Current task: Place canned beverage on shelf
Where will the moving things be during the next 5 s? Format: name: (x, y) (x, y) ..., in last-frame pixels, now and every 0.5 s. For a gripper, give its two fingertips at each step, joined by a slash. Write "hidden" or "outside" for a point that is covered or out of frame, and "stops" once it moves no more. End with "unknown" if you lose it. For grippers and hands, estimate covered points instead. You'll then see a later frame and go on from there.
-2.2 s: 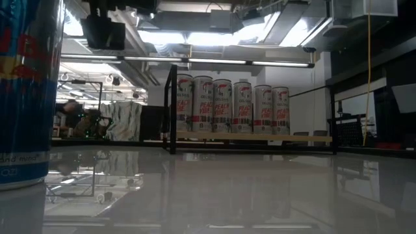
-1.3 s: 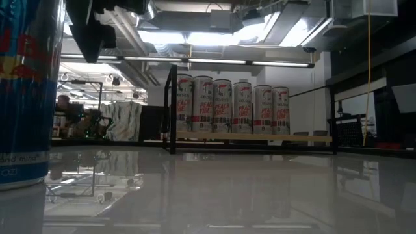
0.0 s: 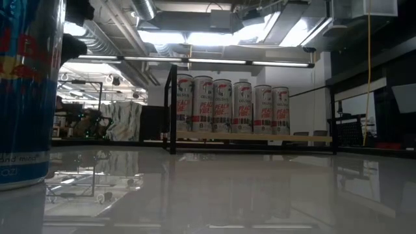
red Coca-Cola can: hidden (55, 132) (74, 134) (99, 135) (113, 136) (120, 136) (124, 136) (123, 136) (120, 136) (142, 120) (202, 49)
robot's left gripper: (38, 96)/outside (33, 124)/outside (79, 114)/(35, 126) (100, 112)/(75, 125) (111, 116)/(92, 128) (122, 114)/(108, 125) (128, 121)/(109, 129) (128, 138)/(103, 146) (120, 143)/(101, 150) (132, 144)/(120, 137) (201, 72)/(198, 39)

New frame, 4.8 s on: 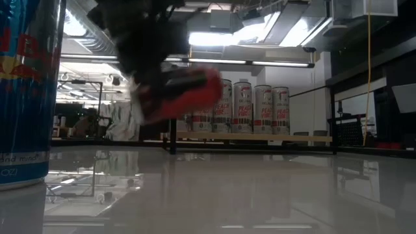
red Coca-Cola can: (177, 96) (214, 26) hidden hidden hidden hidden hidden hidden hidden hidden hidden
robot's left gripper: (170, 114)/(165, 95) (227, 3)/outside outside outside outside outside outside outside outside outside outside

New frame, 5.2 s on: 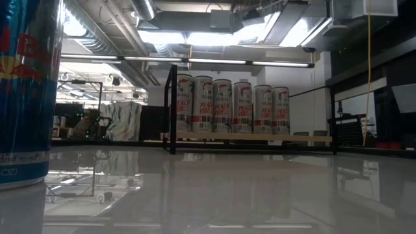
red Coca-Cola can: hidden hidden hidden hidden hidden (283, 43) (286, 65) (288, 88) (290, 106) (290, 108) (291, 111)
robot's left gripper: outside outside outside outside (215, 16)/outside (217, 18)/outside (223, 23)/outside (230, 40)/outside (230, 35)/outside stops
robot's right gripper: outside outside outside outside outside (296, 41)/(279, 49) (293, 67)/(282, 70) (293, 96)/(285, 99) (293, 102)/(286, 105) (291, 102)/(288, 105) (293, 109)/(291, 111)

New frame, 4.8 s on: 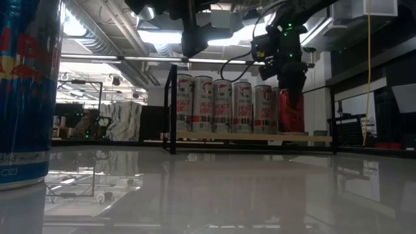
robot's left gripper: (230, 35)/outside (230, 36)/outside (230, 36)/outside (230, 36)/outside (226, 23)/outside (213, 19)/outside outside outside outside (71, 7)/outside (73, 12)/outside
robot's right gripper: (292, 108)/(290, 110) (293, 109)/(290, 111) (293, 109)/(290, 112) (287, 96)/(285, 100) (279, 63)/(277, 73) (260, 20)/(253, 39) outside/(245, 1) outside outside outside outside

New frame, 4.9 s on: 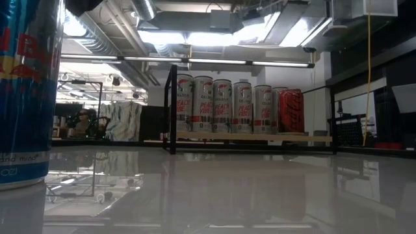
blue Red Bull can: (21, 88) (20, 88) (18, 88) (32, 88) (129, 83) (205, 89) (190, 106) (184, 110) stops
robot's left gripper: (77, 11)/outside (57, 10)/outside (55, 21)/outside (52, 50)/outside (147, 59)/(118, 40) (216, 70)/(206, 63) (197, 87)/(179, 82) (194, 89)/(173, 85) (196, 90)/(174, 85) (202, 79)/(183, 74) (191, 30)/(177, 17)

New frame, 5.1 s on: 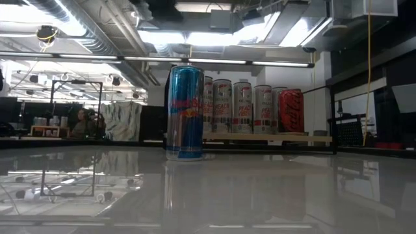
blue Red Bull can: (185, 113) (185, 113) (185, 113) (185, 113) (186, 113) (190, 103) (201, 77) (197, 76) (193, 91) (189, 98) (188, 101)
robot's left gripper: (182, 21)/(168, 4) outside outside outside outside outside outside outside stops
robot's right gripper: outside outside (166, 52)/(170, 66) (179, 66)/(180, 82) (181, 86)/(182, 97) (187, 82)/(187, 90) (203, 49)/(201, 59) (196, 61)/(196, 66) (190, 75)/(191, 80) (189, 83)/(190, 87) (185, 85)/(186, 89)

